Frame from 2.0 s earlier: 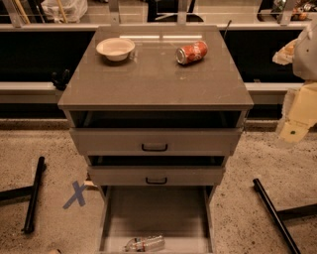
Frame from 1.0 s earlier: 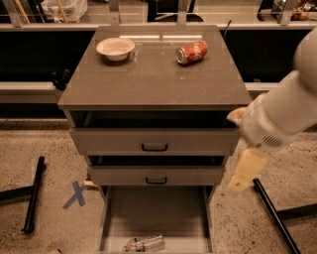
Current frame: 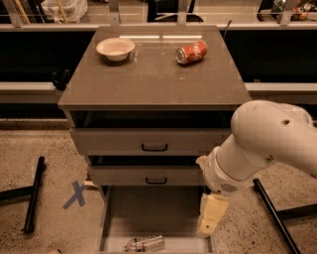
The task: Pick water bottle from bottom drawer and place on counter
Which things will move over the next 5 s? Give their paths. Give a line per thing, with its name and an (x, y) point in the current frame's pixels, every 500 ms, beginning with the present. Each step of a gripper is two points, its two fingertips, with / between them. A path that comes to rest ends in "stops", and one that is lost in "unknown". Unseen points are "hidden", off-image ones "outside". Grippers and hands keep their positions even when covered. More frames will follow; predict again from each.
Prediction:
robot gripper: (201, 236)/(197, 161) (199, 251)/(189, 185) (195, 252)/(183, 200) (192, 252)/(181, 203) (193, 252)/(179, 207) (188, 252)/(173, 209) (184, 252)/(169, 208) (173, 249)/(161, 203) (164, 249)/(153, 202) (158, 249)/(147, 203) (159, 250)/(148, 204)

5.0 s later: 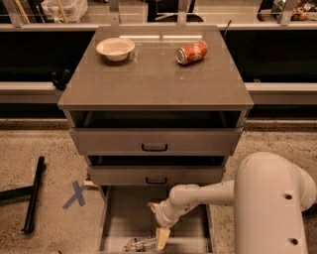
clear plastic water bottle: (144, 245) (144, 245) (144, 245) (144, 245) (144, 245) (144, 243) (143, 237) (139, 232) (136, 225) (133, 220) (131, 218)
robot gripper: (159, 250)/(148, 204) (159, 249)/(148, 206) (156, 248)/(147, 206) (156, 246)/(146, 205) (158, 246)/(148, 206) (161, 248)/(150, 209) (167, 251)/(156, 211) (168, 252)/(156, 212) (168, 252)/(157, 212) stops

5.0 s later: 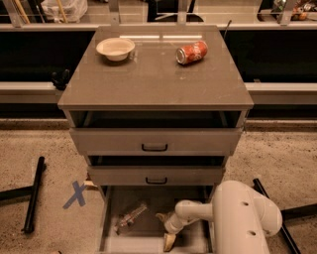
robot gripper: (166, 251)/(157, 215) (166, 251)/(156, 212) (164, 251)/(151, 209) (160, 250)/(144, 209) (157, 247)/(141, 207) (155, 245)/(140, 204) (153, 244)/(139, 203) (148, 242)/(135, 201) (144, 239)/(132, 199) (139, 232)/(133, 206) (136, 227)/(132, 209)

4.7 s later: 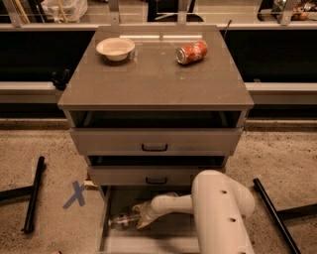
clear plastic water bottle: (127, 219) (125, 221) (127, 220) (132, 219) (135, 219) (139, 219) (143, 216) (149, 210) (151, 206) (152, 204) (155, 196)
robot gripper: (137, 228)/(133, 208) (135, 226)/(131, 210) (137, 225)/(133, 209) (142, 224)/(138, 207) (146, 225)/(142, 208) (149, 225)/(145, 208) (154, 222)/(150, 205) (161, 215)/(156, 197) (163, 211)/(157, 193) (164, 208)/(158, 189) (169, 200)/(161, 180)

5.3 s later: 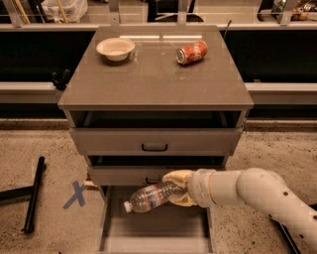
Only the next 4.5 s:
clear plastic water bottle: (156, 196) (161, 169) (166, 150) (170, 138) (172, 117) (172, 92) (168, 72) (161, 71) (155, 72) (156, 79)
robot gripper: (169, 200)/(162, 180) (174, 176)/(168, 153) (179, 159)/(174, 135) (183, 147)/(179, 123) (185, 128)/(181, 102) (186, 105)/(183, 79) (183, 86)/(181, 62) (174, 84)/(173, 62) (168, 84)/(167, 63) (173, 93)/(171, 50)

